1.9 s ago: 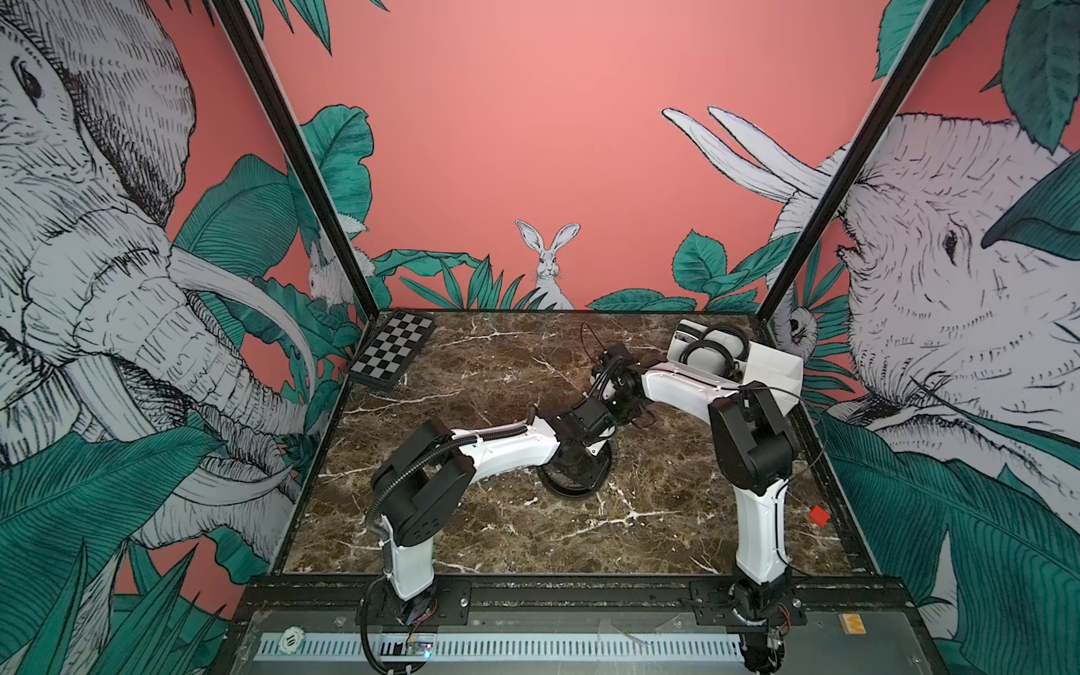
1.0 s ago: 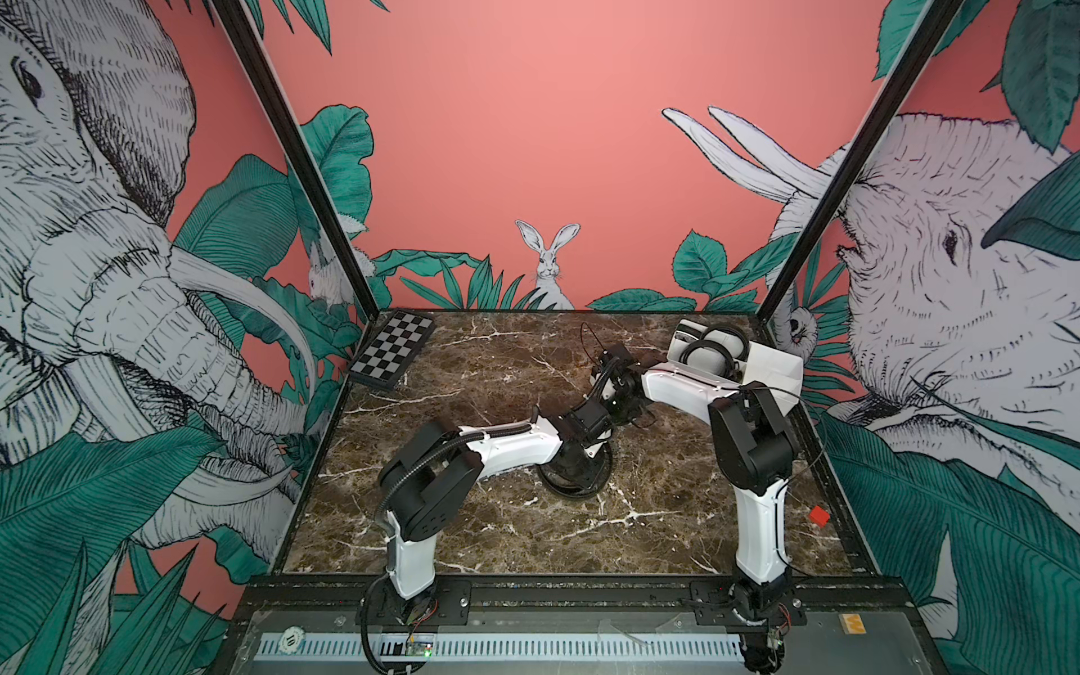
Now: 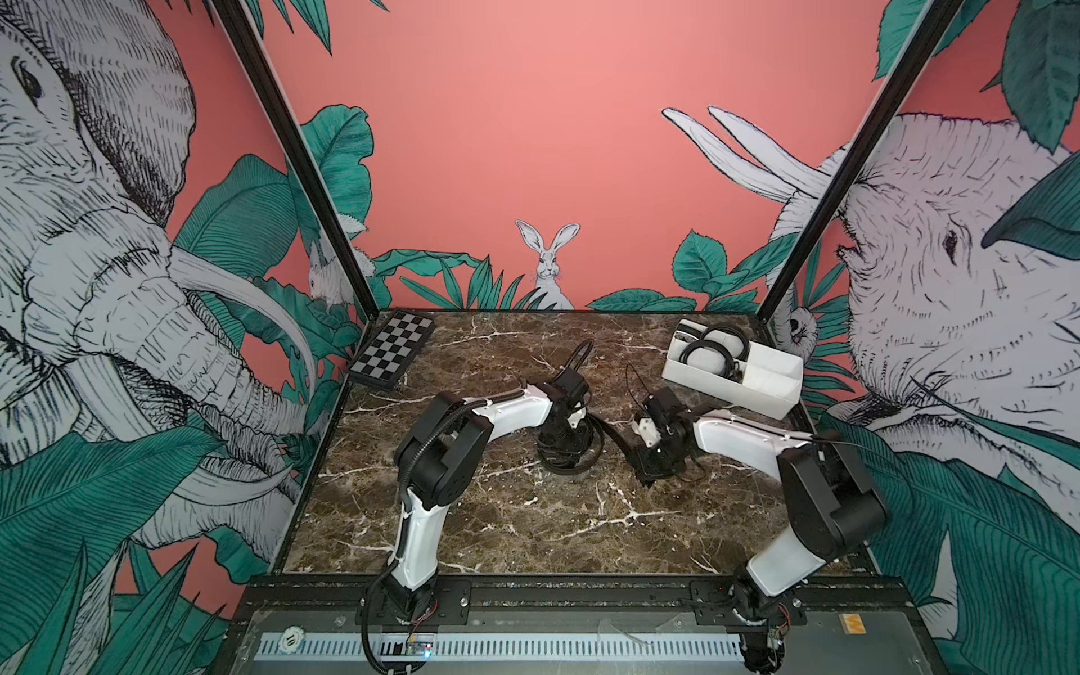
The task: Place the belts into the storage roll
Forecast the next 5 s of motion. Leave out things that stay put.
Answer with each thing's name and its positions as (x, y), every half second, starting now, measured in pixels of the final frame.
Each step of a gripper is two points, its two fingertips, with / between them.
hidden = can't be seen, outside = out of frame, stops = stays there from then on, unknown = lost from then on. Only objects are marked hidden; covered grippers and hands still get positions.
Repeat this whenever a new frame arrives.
black belt: (582, 445) (597, 439) (604, 444) (603, 443) (595, 438) (579, 430) (575, 430) (583, 431) (590, 434) (584, 439) (566, 436)
left gripper: (564, 459)/(574, 456) (565, 444)/(575, 439) (592, 452)/(602, 447) (598, 442)/(608, 437) (595, 431)/(605, 426) (577, 411)/(587, 408) stops
right gripper: (640, 472)/(646, 481) (650, 493)/(655, 501) (645, 491)/(650, 499) (640, 492)/(645, 501) (631, 503)/(636, 512) (619, 526)/(624, 534) (606, 510)/(612, 521) (615, 431)/(623, 451) (617, 437)/(624, 453) (594, 453)/(600, 468) (567, 453)/(572, 468)

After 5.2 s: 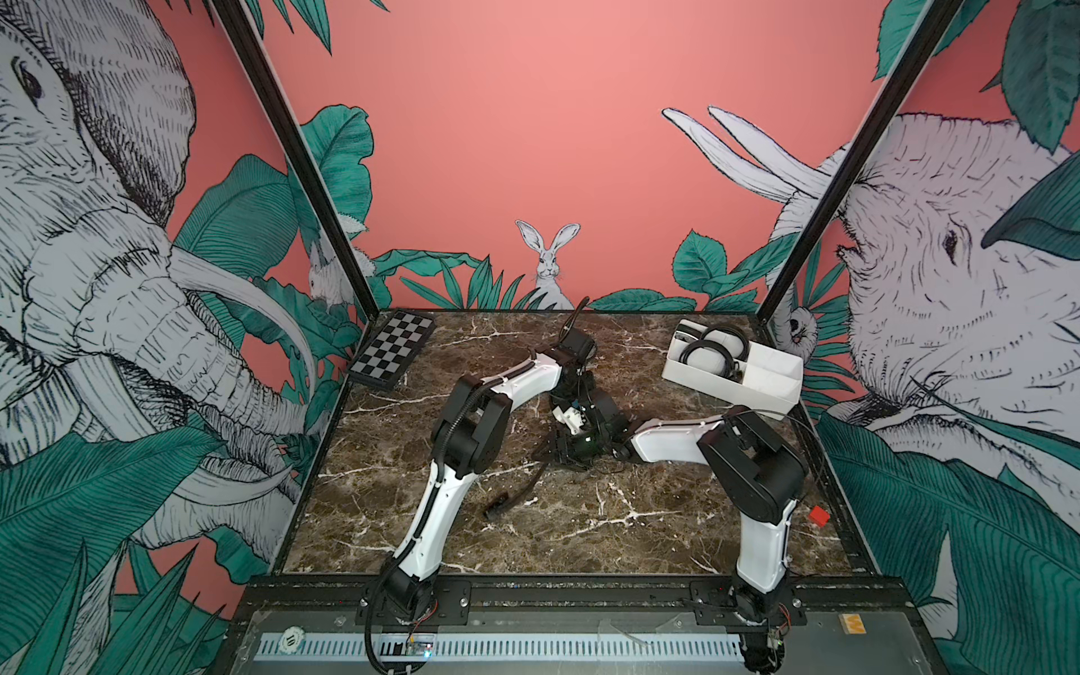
left gripper: (574, 405)/(584, 402) (572, 405)/(582, 402) (572, 405)/(582, 401) (572, 405)/(582, 400) (569, 404)/(584, 395) (568, 400)/(587, 386) (570, 389)/(587, 371) (568, 392)/(582, 375) (554, 424)/(568, 410) (540, 455)/(554, 445) (533, 445)/(547, 434)
right gripper: (559, 447)/(564, 462) (606, 408)/(614, 430) (600, 401)/(606, 417) (594, 403)/(599, 413) (591, 402)/(596, 412) (591, 402)/(596, 412) (590, 401)/(595, 411) (589, 400)/(595, 410) (591, 402)/(597, 411) (592, 403)/(598, 412) (596, 419)/(603, 427)

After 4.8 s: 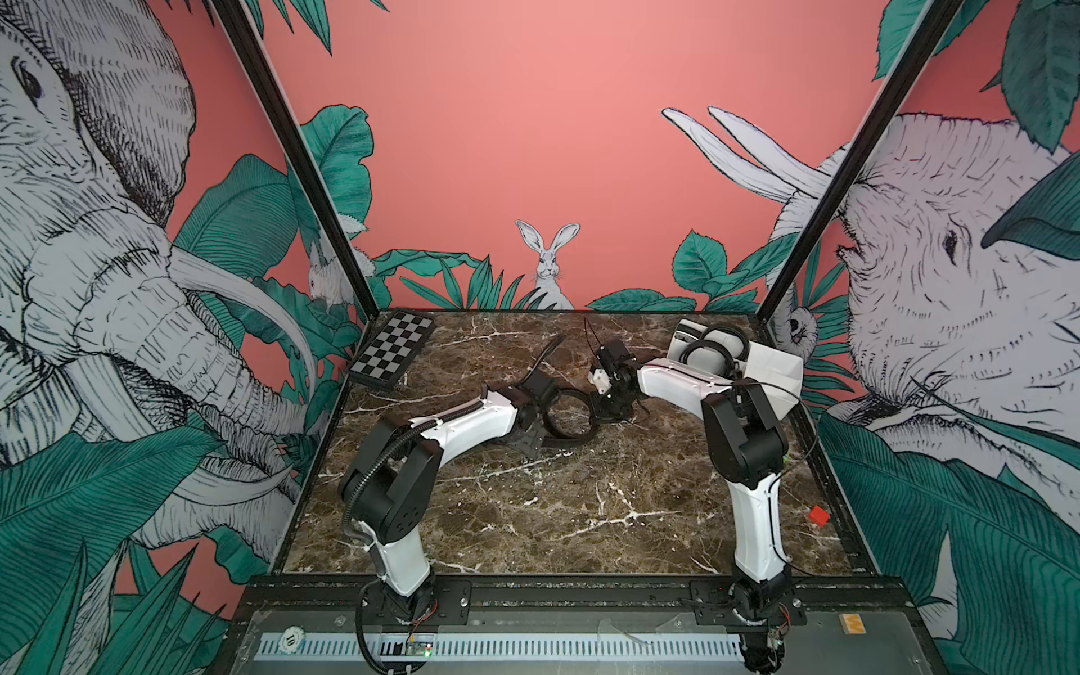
black belt: (569, 417) (575, 439) (575, 445) (574, 456) (574, 466) (574, 469) (574, 468) (573, 467) (572, 465) (574, 457) (578, 448)
left gripper: (528, 454)/(542, 447) (540, 432)/(555, 413) (559, 457)/(564, 422) (561, 463)/(567, 439) (557, 467)/(567, 448) (552, 467)/(563, 452) (552, 467)/(562, 454) (550, 467)/(560, 455) (548, 465)/(558, 457) (548, 456)/(559, 450) (556, 444)/(566, 438)
right gripper: (596, 410)/(602, 418) (597, 432)/(604, 439) (596, 439)/(602, 445) (593, 446)/(601, 454) (589, 449)/(600, 461) (581, 417)/(586, 436) (572, 406)/(573, 425) (573, 421)/(578, 434) (582, 429)/(589, 437) (597, 434)/(604, 443) (610, 442)/(616, 450)

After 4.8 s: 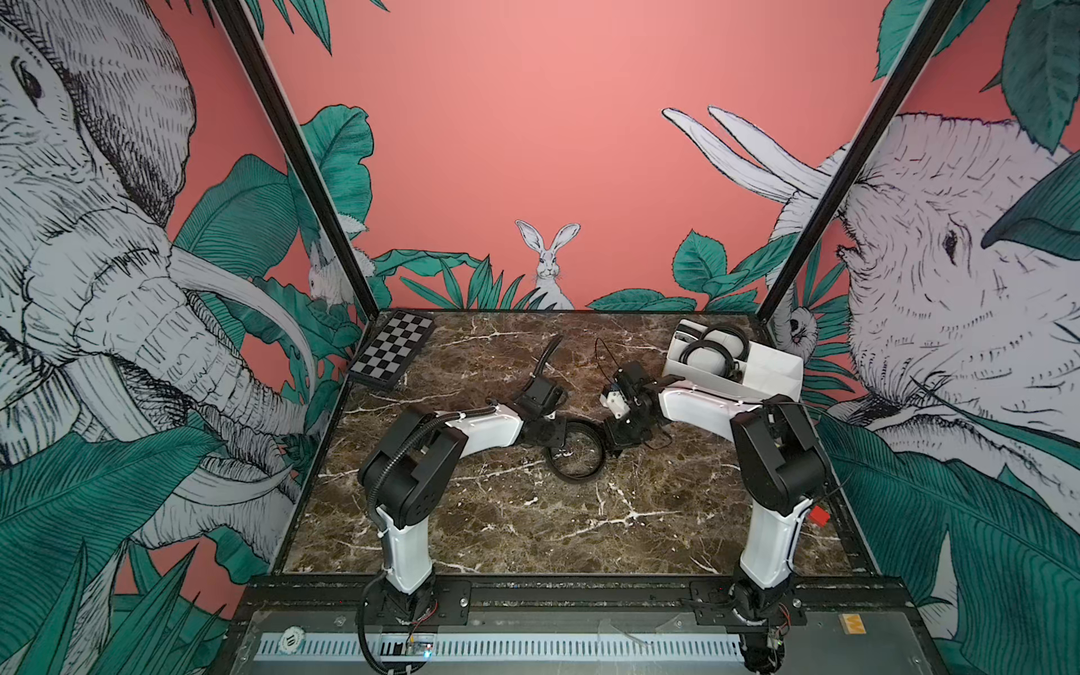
black belt: (577, 449) (579, 446) (582, 443) (588, 437) (591, 435) (594, 434) (589, 439) (587, 442) (661, 388) (721, 367) (766, 353)
left gripper: (553, 447)/(564, 440) (561, 440)/(571, 433) (559, 437)/(569, 431) (563, 433)/(573, 426) (568, 435)/(578, 428) (572, 437)/(582, 430) (572, 437)/(582, 430) (567, 444)/(579, 432) (579, 449)/(586, 418) (569, 458)/(575, 428) (562, 464)/(567, 435)
right gripper: (607, 440)/(614, 449) (613, 443)/(620, 452) (622, 445)/(629, 454) (630, 448)/(638, 461) (624, 432)/(634, 449) (616, 409)/(625, 429) (599, 437)/(611, 452) (604, 440)/(613, 449) (680, 397)/(688, 405) (741, 382)/(748, 390) (784, 373)/(790, 382)

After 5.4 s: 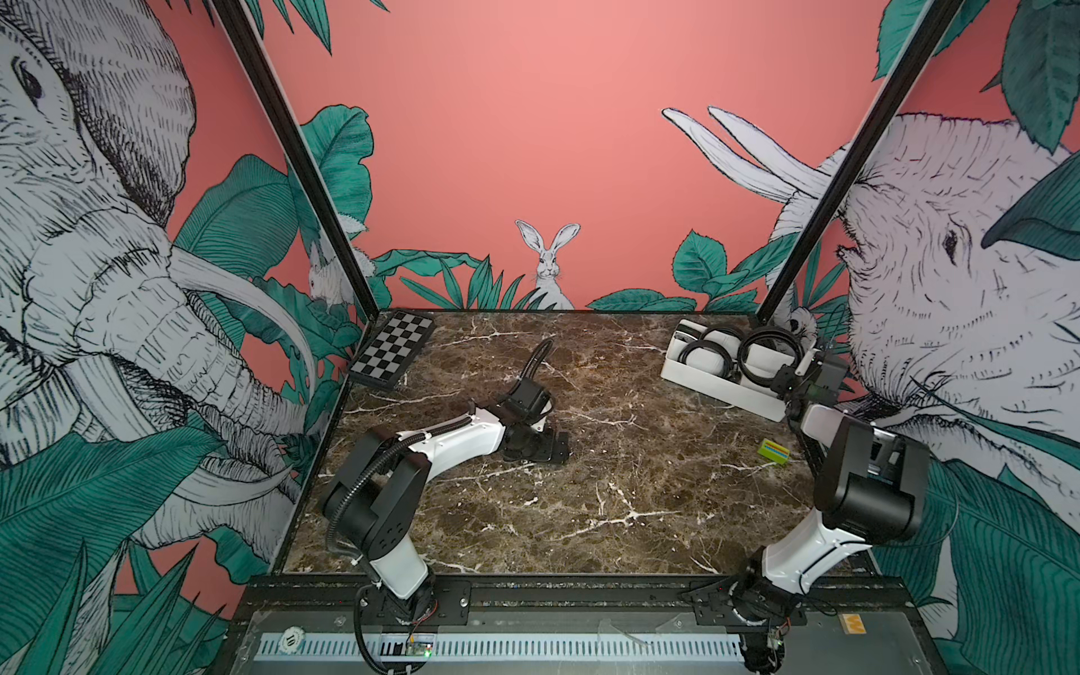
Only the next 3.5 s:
black belt: (771, 358) (769, 370) (768, 379) stops
left gripper: (564, 464)/(569, 435) (565, 459)/(570, 430) (569, 455)/(575, 427) (543, 444)/(547, 416) (505, 430)/(509, 402) (459, 443)/(462, 417) (456, 437)/(461, 412) (457, 429)/(462, 405)
right gripper: (778, 380)/(785, 388) (773, 391)/(780, 400) (772, 390)/(775, 407) (738, 395)/(741, 418) (692, 401)/(695, 428) (681, 413)/(686, 440) stops

